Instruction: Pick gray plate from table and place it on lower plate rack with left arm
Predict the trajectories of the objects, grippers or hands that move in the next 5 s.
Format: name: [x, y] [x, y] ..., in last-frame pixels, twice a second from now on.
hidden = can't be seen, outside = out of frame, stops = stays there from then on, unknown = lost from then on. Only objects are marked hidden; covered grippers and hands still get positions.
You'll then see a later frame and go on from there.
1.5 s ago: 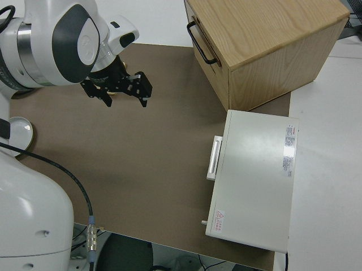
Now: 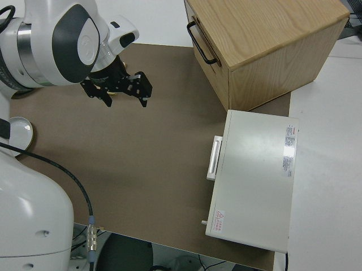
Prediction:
gray plate: [12, 137] [12, 137] [12, 137] [12, 137] [13, 137] [13, 137] [14, 133] [15, 130] hidden hidden hidden

